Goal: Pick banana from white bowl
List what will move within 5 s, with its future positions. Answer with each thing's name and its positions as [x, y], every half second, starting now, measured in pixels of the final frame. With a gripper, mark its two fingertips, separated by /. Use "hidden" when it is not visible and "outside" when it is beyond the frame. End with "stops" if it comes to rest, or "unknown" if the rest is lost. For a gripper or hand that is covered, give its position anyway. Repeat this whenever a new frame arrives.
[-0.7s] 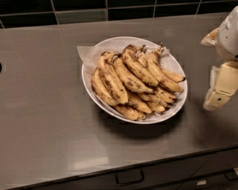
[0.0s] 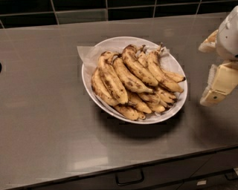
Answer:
robot gripper with cream fingers: [203, 103]/[200, 49] [201, 101]/[199, 50] [197, 100]/[196, 47] [193, 99]/[193, 40] [177, 92]/[181, 36] [161, 85]/[168, 34] [155, 81]/[164, 32] [143, 77]/[156, 32] [125, 75]/[143, 33] [111, 72]/[132, 34] [114, 68]/[134, 38]

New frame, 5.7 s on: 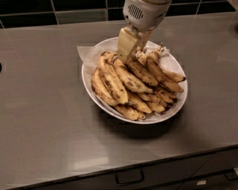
brown-spotted yellow banana: [139, 66] [139, 66] [139, 67] [139, 67] [139, 67] [139, 67] [139, 67] [138, 67] [136, 66] [136, 61] [136, 55]
robot gripper with cream fingers: [123, 62]/[141, 49] [125, 64]/[142, 50] [125, 65]/[143, 51] [124, 66]/[143, 51] [123, 67]/[144, 52] [123, 67]/[144, 52] [123, 67]/[142, 53] [124, 67]/[139, 55] [122, 65]/[134, 56] [126, 60]/[136, 51] [131, 53]/[139, 46]

